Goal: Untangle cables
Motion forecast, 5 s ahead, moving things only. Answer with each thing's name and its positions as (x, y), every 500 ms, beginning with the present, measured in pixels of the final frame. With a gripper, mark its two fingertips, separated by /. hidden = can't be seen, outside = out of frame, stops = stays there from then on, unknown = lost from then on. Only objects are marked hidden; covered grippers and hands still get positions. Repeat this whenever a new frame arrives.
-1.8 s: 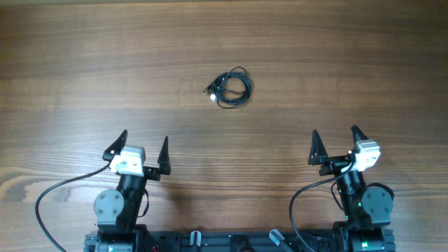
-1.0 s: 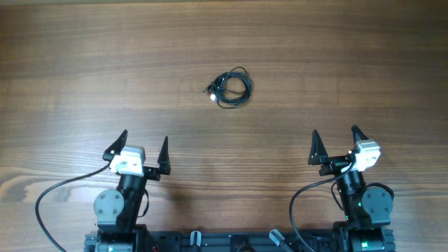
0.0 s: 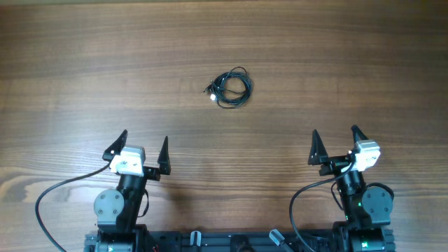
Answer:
robot's left gripper: (127, 131)/(165, 137) (127, 131)/(165, 137) (127, 131)/(165, 137) (127, 131)/(165, 137) (127, 131)/(165, 137) (127, 131)/(165, 137) (127, 131)/(165, 137) (127, 131)/(165, 137) (127, 131)/(165, 137) (140, 134)/(174, 141) (141, 103)/(177, 104)
robot's right gripper: (315, 131)/(352, 127) (315, 131)/(352, 127) (315, 131)/(352, 127) (315, 131)/(352, 127) (315, 131)/(352, 127) (315, 131)/(352, 127) (315, 131)/(352, 127) (315, 131)/(352, 127) (315, 131)/(352, 127) (302, 137)/(332, 128) (299, 108)/(327, 103)

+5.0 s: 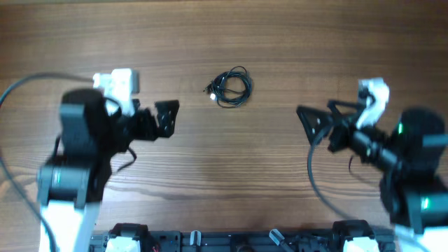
tangled black cable bundle: (230, 88) (230, 88) (230, 88) (227, 94) (224, 105) (221, 127) (213, 133) (214, 134) (218, 135) (211, 142) (186, 155)
robot's left gripper: (141, 103)/(177, 104) (151, 88)/(186, 89) (143, 89)/(178, 88) (143, 92)/(178, 90) (143, 98)/(178, 96) (152, 102)/(182, 98) (181, 110)/(202, 113) (197, 123)/(205, 127) (201, 118)/(201, 118) (185, 113)/(185, 113) (176, 125)/(192, 123)
robot's right gripper: (299, 108)/(327, 103) (244, 76)/(267, 82) (240, 87)/(250, 91) (239, 92)/(249, 95) (244, 112)/(244, 112) (230, 119)/(231, 119) (224, 129)/(224, 129) (219, 128)/(220, 128) (249, 136)/(249, 136) (255, 122)/(263, 123) (240, 124)/(258, 127)

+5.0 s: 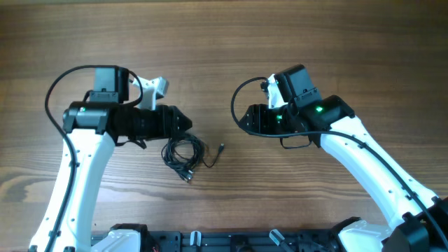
tangled black cable bundle: (186, 155) (185, 155) (185, 154) (186, 154) (187, 154) (190, 146) (186, 134) (188, 129) (202, 128) (223, 130) (223, 130)
robot's left gripper: (176, 125)/(192, 123) (158, 143)/(171, 139) (165, 137)/(176, 135) (172, 135)/(176, 135) (172, 138)/(183, 138) (178, 141)/(178, 141) (173, 110)/(173, 110) (178, 100)/(178, 100) (175, 112)/(176, 111) (180, 127)/(195, 120) (195, 116)/(207, 108)
robot's right gripper: (240, 124)/(258, 127) (247, 124)/(265, 127) (247, 124)/(265, 127) (247, 124)/(265, 126) (247, 124)/(266, 126) (241, 119)/(258, 120) (216, 118)/(228, 115) (199, 119)/(211, 119) (212, 118)/(212, 118) (230, 120)/(230, 120) (228, 121)/(228, 121)

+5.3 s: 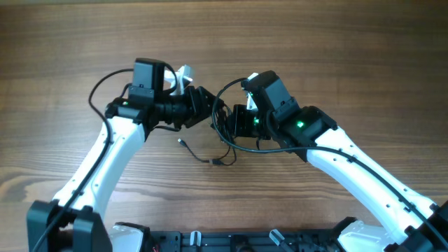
tangled black cable bundle: (223, 130) (226, 131) (270, 137) (233, 134) (229, 137) (230, 140) (232, 141) (234, 141) (233, 141) (233, 130) (232, 129)
robot's left gripper: (214, 112)/(224, 104) (232, 111)/(232, 111) (194, 92)/(194, 92) (176, 115)/(181, 113) (199, 119)/(208, 118) (210, 100)/(220, 102) (173, 100)/(194, 96) (206, 118)/(215, 130) (205, 126)/(210, 142) (193, 117)/(200, 132) (204, 116)/(208, 130)
robot's right gripper: (228, 121)/(228, 121) (228, 121)/(228, 121) (272, 124)/(273, 124) (234, 116)/(234, 116) (230, 121)/(230, 121) (230, 121)/(230, 121) (230, 124)/(231, 124) (231, 125)/(231, 125) (229, 116)/(229, 116) (228, 103)/(228, 103) (228, 103)/(228, 103)

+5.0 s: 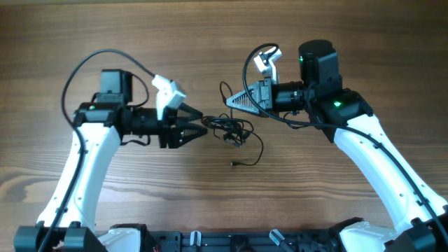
tangled black cable bundle: (232, 129) (215, 126) (198, 122) (187, 122) (193, 126) (214, 120) (221, 113) (227, 123) (219, 125) (209, 136) (200, 146)
robot's left gripper: (204, 116)/(208, 130) (196, 111)/(196, 111) (176, 113)/(176, 113) (178, 111)/(178, 111) (187, 114)/(187, 114) (166, 104)/(166, 104) (201, 120)/(214, 120) (220, 114)/(221, 114) (206, 118)/(206, 118) (198, 121)/(201, 120) (191, 126)/(199, 125)
robot's right gripper: (228, 103)/(228, 103) (238, 104)/(239, 104) (231, 111)/(245, 110) (198, 120)/(206, 119) (187, 109)/(195, 109) (237, 116)/(238, 116) (230, 113)/(231, 113) (238, 120)/(239, 120) (233, 119)/(243, 120) (231, 105)/(237, 104) (236, 107)/(245, 109)

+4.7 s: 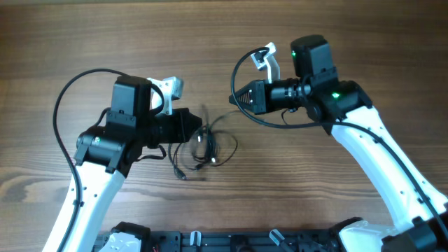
tangled black cable bundle: (204, 147) (197, 146) (194, 140) (194, 131) (191, 117) (190, 119) (190, 125) (190, 129) (188, 131) (198, 131) (205, 130)
robot's left gripper: (200, 122)/(201, 122) (179, 134)/(193, 131) (197, 141)/(197, 141) (199, 110)/(199, 110) (194, 104)/(194, 104) (106, 104)/(106, 104) (161, 104)/(161, 104) (176, 102)/(176, 102) (176, 102)/(176, 102) (155, 116)/(171, 112) (181, 121)/(201, 121)
robot's right gripper: (230, 99)/(231, 99) (242, 105)/(253, 107) (244, 103)/(255, 105) (223, 108)/(235, 110) (218, 133)/(231, 136) (287, 117)/(288, 117) (266, 100)/(285, 96) (205, 127)/(217, 115) (192, 127)/(192, 127) (219, 124)/(220, 124) (221, 124)/(221, 124)

